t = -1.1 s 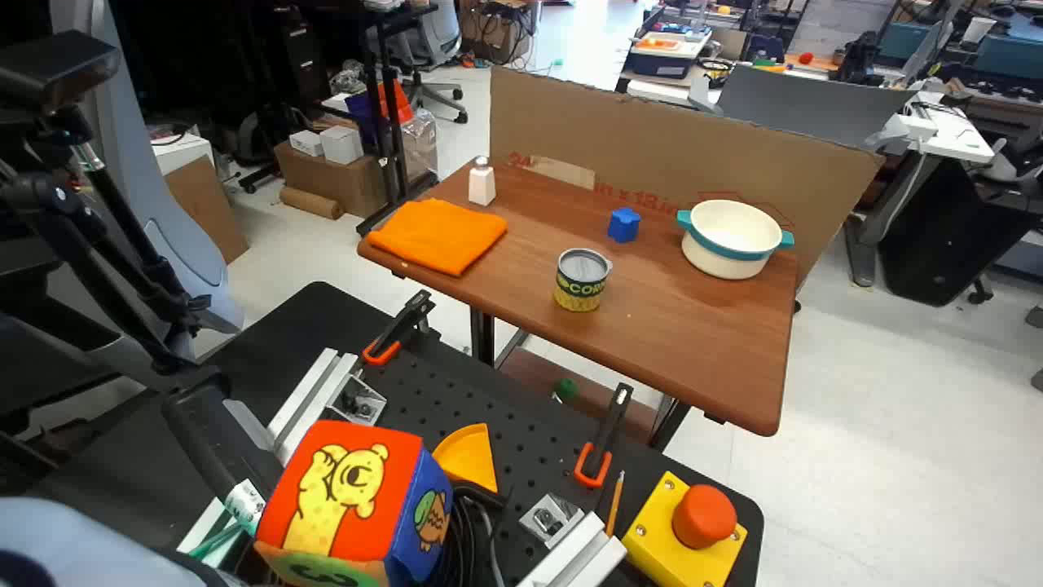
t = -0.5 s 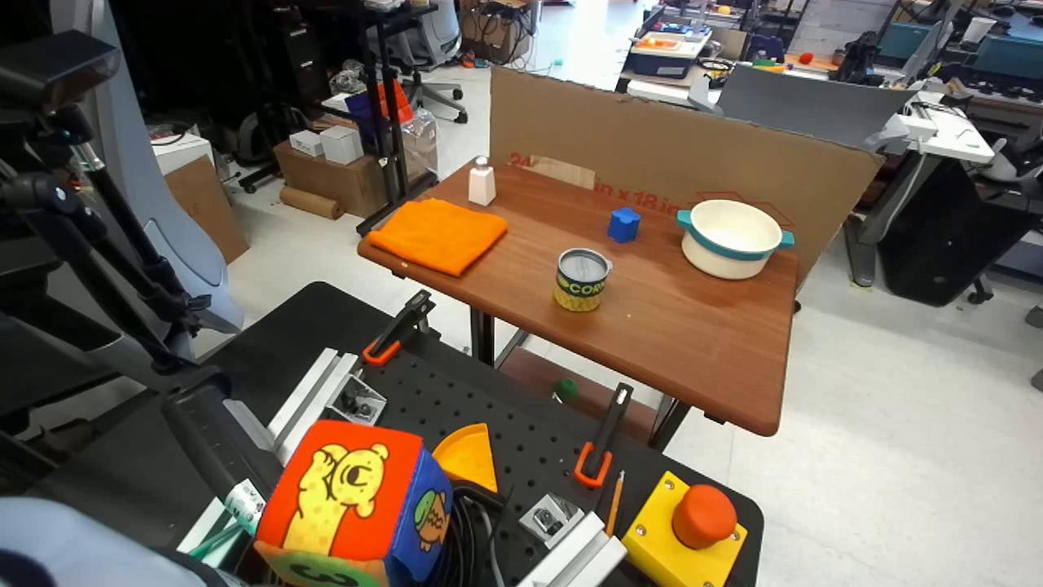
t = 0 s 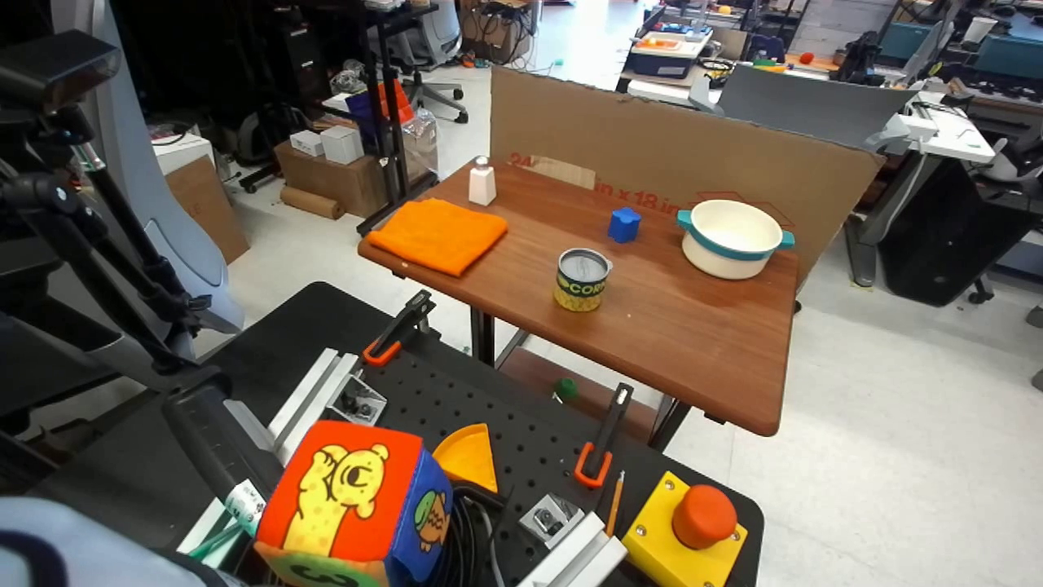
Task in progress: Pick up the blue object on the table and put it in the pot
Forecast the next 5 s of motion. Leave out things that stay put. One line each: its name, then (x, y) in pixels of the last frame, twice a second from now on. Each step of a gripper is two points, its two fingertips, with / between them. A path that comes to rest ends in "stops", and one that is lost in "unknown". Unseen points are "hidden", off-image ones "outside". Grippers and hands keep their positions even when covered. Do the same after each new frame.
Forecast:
blue cube: (623, 225) (623, 225) (623, 225) (623, 225) (623, 225) (623, 225) (623, 225) (623, 225) (625, 220) (619, 172) (690, 116)
gripper: (973, 2)/outside (770, 94)/(673, 58) (724, 150)/(655, 113) (706, 189)/(650, 158) (674, 190)/(624, 167) (669, 195)/(623, 174) (649, 220)/(604, 203) (644, 237)/(602, 223) (636, 239)/(616, 233) (626, 183)/(603, 178) (701, 125)/(670, 118)

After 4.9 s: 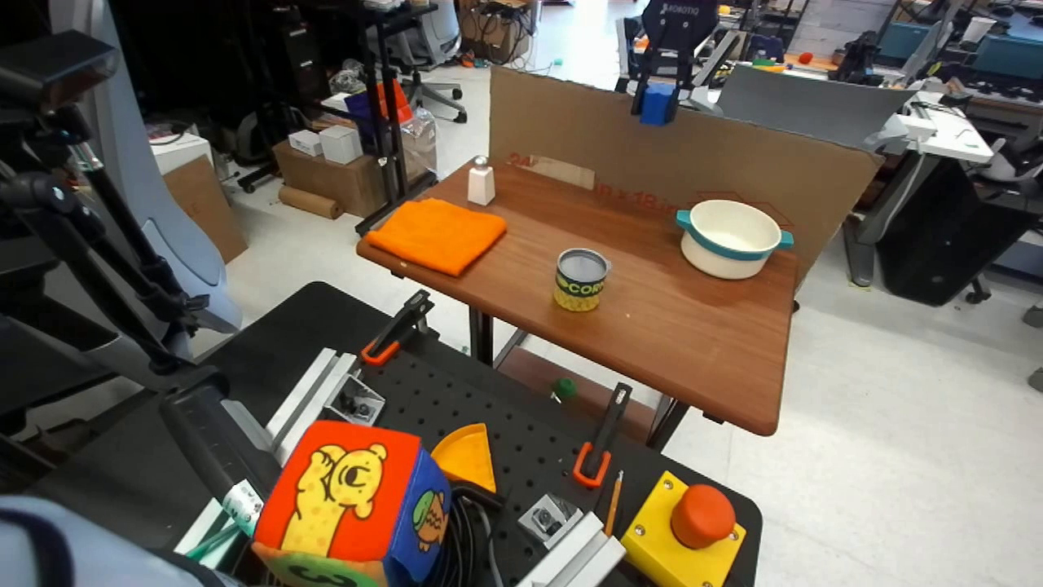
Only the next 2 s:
blue cube: (657, 106) (774, 145) (776, 184) (752, 210) (738, 223)
gripper: (668, 123)/(639, 117) (790, 167)/(755, 156) (785, 204)/(754, 193) (758, 231)/(731, 220) (743, 242)/(719, 232)

